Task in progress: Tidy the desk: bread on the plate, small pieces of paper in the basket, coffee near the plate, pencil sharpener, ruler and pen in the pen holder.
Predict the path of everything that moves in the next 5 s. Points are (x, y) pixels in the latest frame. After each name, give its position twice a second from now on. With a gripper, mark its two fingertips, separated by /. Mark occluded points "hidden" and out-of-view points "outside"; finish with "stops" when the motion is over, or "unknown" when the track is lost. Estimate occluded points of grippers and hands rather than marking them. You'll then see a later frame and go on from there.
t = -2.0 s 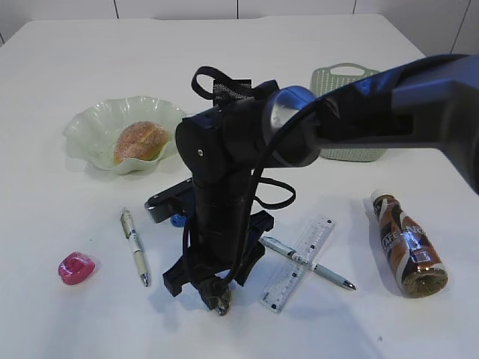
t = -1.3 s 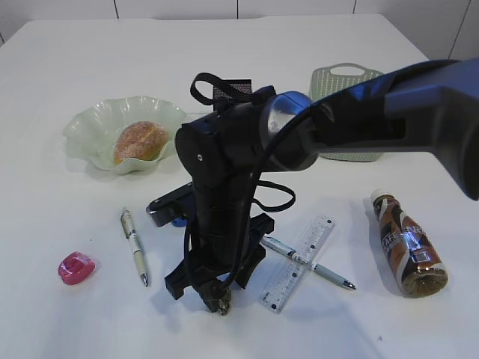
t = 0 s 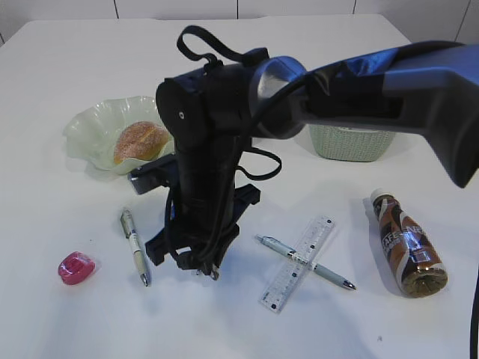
small crumpled paper piece: (208, 269) (174, 198) (212, 117) (278, 76) (342, 61) (353, 60) (356, 67) (360, 83) (362, 107) (358, 127) (356, 128)
robot's right gripper: (202, 267)/(207, 263) (163, 194)/(170, 192) (197, 114)/(203, 113) (276, 65)/(282, 64) (344, 54)/(350, 53) (350, 53)/(356, 53) (357, 73)/(362, 73) (361, 90)/(366, 90) (358, 88)/(371, 87) (351, 97)/(383, 96) (361, 56)/(397, 57)

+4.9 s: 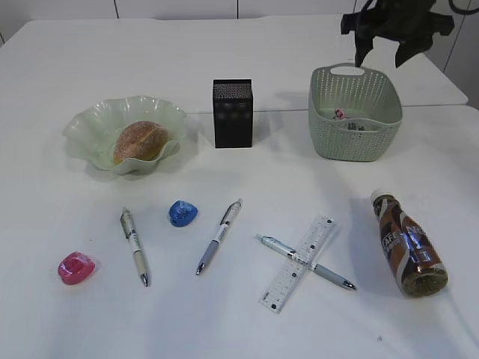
robot's right gripper: (361, 62)/(396, 63) (373, 11)/(412, 14) (395, 43)/(439, 45) (403, 141)/(449, 142) (387, 176)/(430, 178) (374, 198)/(415, 200) (372, 192)/(411, 193) (373, 201)/(412, 201) (372, 215)/(410, 215) (371, 223)/(409, 223) (372, 228)/(409, 227)

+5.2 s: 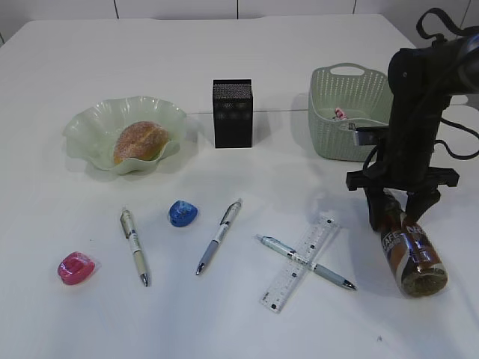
brown Nescafe coffee bottle: (409, 245) (410, 244) (409, 233) (410, 195) (404, 151) (352, 104) (311, 57) (275, 16) (273, 12) (271, 7) (270, 6)
robot's left gripper: outside outside outside outside outside outside outside outside (24, 12)/outside (129, 15)/outside (167, 3)/outside
robot's right gripper: (375, 228)/(408, 226) (381, 227)/(402, 227) (380, 223)/(401, 222) (379, 178)/(401, 178) (372, 128)/(395, 132) (317, 72)/(336, 80) (279, 13)/(292, 23) outside outside outside outside

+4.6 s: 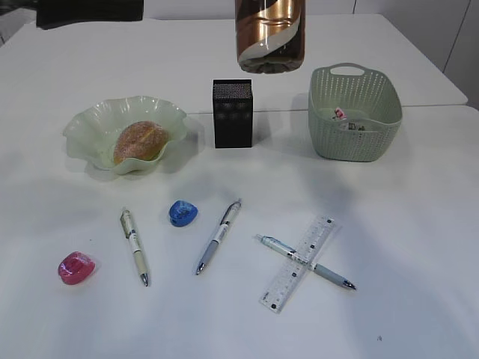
brown Nescafe coffee bottle: (270, 6) (270, 6) (270, 6) (264, 10) (256, 16) (248, 22) (246, 24) stops
robot's left gripper: (143, 4)/outside (172, 15)/outside (180, 7)/outside (228, 61)/(238, 38) (235, 53)/(245, 22) (237, 45)/(245, 13) (245, 26)/outside (254, 34)/outside (280, 19)/outside (281, 16)/outside (282, 16)/outside

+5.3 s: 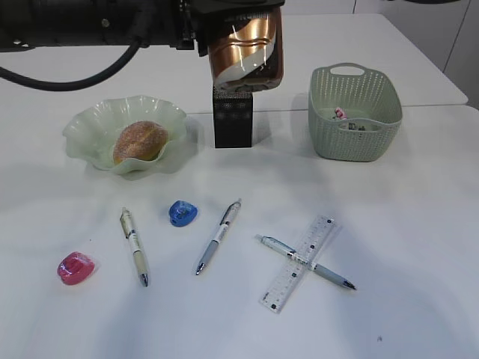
brown Nescafe coffee bottle: (245, 24) (245, 26) (245, 29) (243, 31) (241, 31) (226, 28) (181, 30) (137, 40) (99, 52) (63, 63) (17, 83)
robot's left gripper: (282, 16)/outside (283, 17)/outside (284, 19)/outside (282, 21)/outside (280, 22)/outside (267, 19)/outside (212, 31)/(215, 14) (167, 42)/(171, 34) (130, 43)/(144, 40) (86, 73)/(106, 64) (19, 84)/(46, 80)
robot's right gripper: outside outside outside outside outside outside outside outside/(375, 2) (354, 2)/(379, 7) stops

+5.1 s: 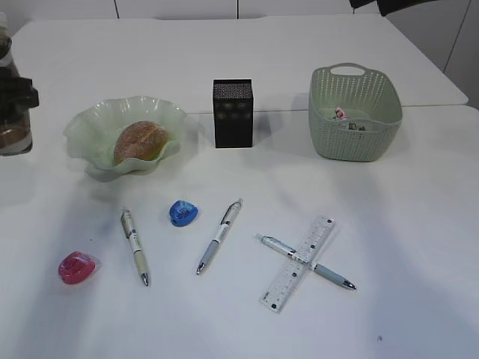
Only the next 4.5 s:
brown Nescafe coffee bottle: (6, 88) (0, 102) (8, 132) (25, 137) (42, 136) (54, 144) (60, 155) (60, 158) (59, 160) (59, 162)
robot's left gripper: (8, 97)/(36, 93) outside/(27, 104) (13, 136)/(43, 135) (33, 135)/(61, 133) (57, 142)/(83, 142) (64, 146)/(89, 147) (70, 155)/(94, 156) (69, 155)/(94, 156) (72, 165)/(97, 166) (68, 164)/(93, 165)
robot's right gripper: outside/(378, 7) outside/(377, 6) outside/(377, 6) outside/(377, 6) outside/(377, 6) (352, 0)/(376, 4) outside (374, 43)/(408, 35) stops

